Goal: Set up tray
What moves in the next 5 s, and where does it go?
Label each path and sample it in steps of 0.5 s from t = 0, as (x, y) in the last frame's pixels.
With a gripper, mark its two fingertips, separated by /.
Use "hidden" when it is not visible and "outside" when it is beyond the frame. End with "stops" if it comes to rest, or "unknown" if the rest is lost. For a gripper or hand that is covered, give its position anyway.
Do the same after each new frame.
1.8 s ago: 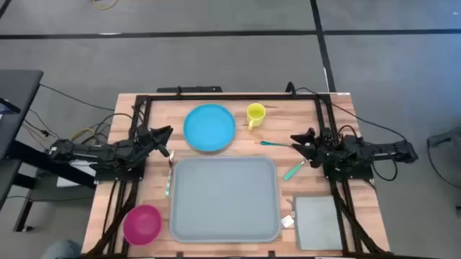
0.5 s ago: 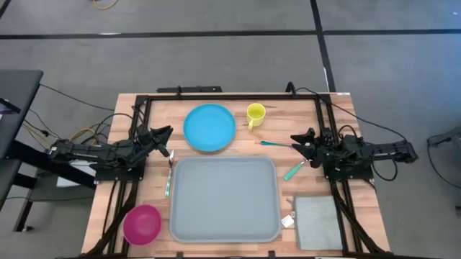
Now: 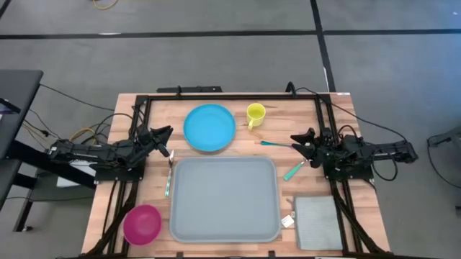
robot's left gripper: (171, 127)/(173, 128) (171, 127)/(173, 128) (171, 127)/(173, 129) (172, 127)/(173, 129) (177, 134)/(178, 137) (180, 142)/(181, 144) (180, 139)/(182, 144) stops
robot's right gripper: (291, 145)/(290, 137) (291, 145)/(290, 137) (291, 145)/(290, 137) (291, 145)/(290, 137) (291, 145)/(290, 137) (293, 140)/(292, 133) (293, 134)/(294, 127) (292, 131)/(295, 126) (292, 130)/(295, 125) (298, 124)/(298, 121) (296, 126)/(298, 118)

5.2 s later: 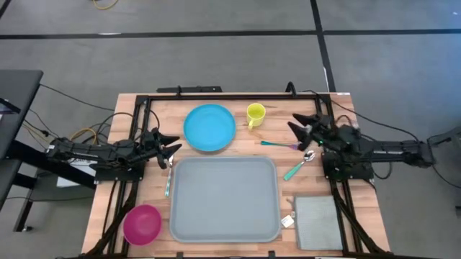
yellow mug: (256, 115) (256, 115) (256, 115) (256, 115) (258, 114) (260, 121) (260, 153) (258, 159) (258, 162) stops
robot's left gripper: (180, 137)/(182, 144) (171, 122)/(175, 131) (175, 116)/(180, 124) (176, 117)/(182, 125) stops
robot's right gripper: (286, 122)/(291, 114) (264, 123)/(269, 112) (252, 123)/(254, 112) (254, 120)/(256, 110) (258, 119)/(259, 115) (260, 126)/(260, 126) (263, 165)/(263, 165) (255, 170)/(255, 169) (254, 171)/(255, 170) (255, 174)/(256, 170) (254, 177)/(256, 171)

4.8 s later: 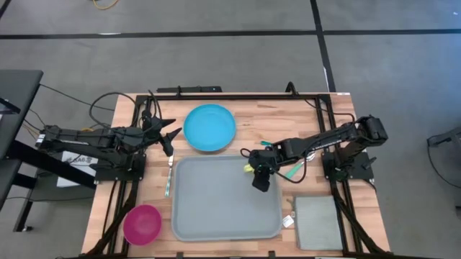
blue plate: (209, 127) (209, 127) (209, 127) (209, 127) (209, 127) (209, 127) (207, 129) (206, 131) (206, 145) (207, 174) (209, 191)
robot's left gripper: (177, 119)/(182, 127) (177, 119)/(182, 127) (181, 128)/(185, 136) (192, 136)/(196, 144) (213, 140)/(217, 148) (225, 141)/(228, 148) (219, 137)/(223, 143) (217, 144)/(217, 144) (219, 164)/(219, 164) (218, 202)/(218, 202) (218, 216)/(219, 219)
robot's right gripper: (255, 178)/(257, 172) (254, 175)/(255, 168) (258, 160)/(258, 152) (258, 135)/(259, 128) (255, 133)/(256, 125) (257, 134)/(258, 127) (260, 137)/(261, 130) (260, 138)/(262, 131) (261, 139)/(263, 132) (261, 141)/(263, 134) (260, 150)/(262, 143)

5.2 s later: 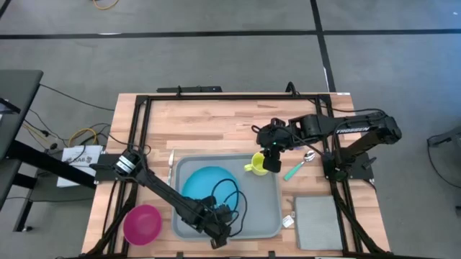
pink bowl: (143, 224) (143, 224) (143, 224) (143, 224) (143, 224) (143, 224) (143, 224) (143, 224) (152, 215) (191, 186) (209, 188)
robot's left gripper: (222, 222)/(223, 227) (213, 224)/(215, 230) (171, 230)/(174, 236) (157, 238)/(161, 243) (156, 231)/(160, 235) (155, 232)/(160, 235) (156, 232)/(161, 235) (155, 235)/(157, 237) (165, 229)/(165, 229) (200, 199)/(200, 199) (208, 209)/(208, 209)

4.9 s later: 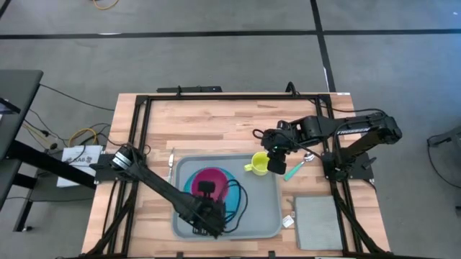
pink bowl: (210, 186) (206, 195) (206, 196) (206, 196) hidden (206, 196) stops
robot's left gripper: (209, 206)/(209, 206) (203, 212)/(203, 212) (205, 207)/(204, 212) (210, 213)/(209, 219) (215, 177)/(215, 183) (213, 148)/(215, 154) (213, 149)/(215, 155) (214, 143)/(216, 149) stops
robot's right gripper: (268, 155)/(270, 148) (268, 155)/(270, 148) (269, 155)/(271, 149) (276, 156)/(279, 149) (293, 161)/(296, 154) (301, 188)/(304, 179) (307, 229)/(311, 218) (313, 244)/(317, 233) (314, 254)/(318, 245) stops

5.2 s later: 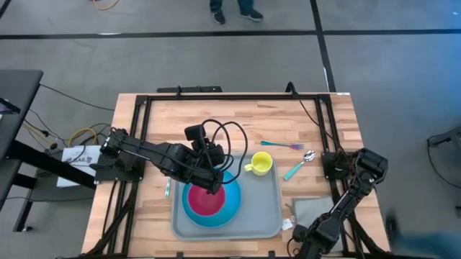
folded gray napkin: (317, 224) (317, 224) (314, 223) (306, 219) (302, 217) (300, 214) (285, 200) (266, 195) (256, 196) (256, 197) (256, 201)
robot's left gripper: (214, 143)/(216, 149) (214, 143)/(216, 149) (214, 143)/(216, 150) (213, 148)/(215, 154) (213, 149)/(215, 156) (213, 150)/(215, 157) (212, 153)/(214, 160) (211, 159)/(213, 166) (210, 167)/(211, 174) stops
robot's right gripper: (314, 253)/(317, 245) (312, 251)/(315, 243) (308, 250)/(311, 241) (292, 239)/(294, 233) (292, 235)/(293, 234) (290, 225)/(290, 225) (279, 200)/(279, 200) (262, 182)/(262, 182) (268, 186)/(268, 186) (266, 194)/(266, 194) (259, 212)/(259, 206)

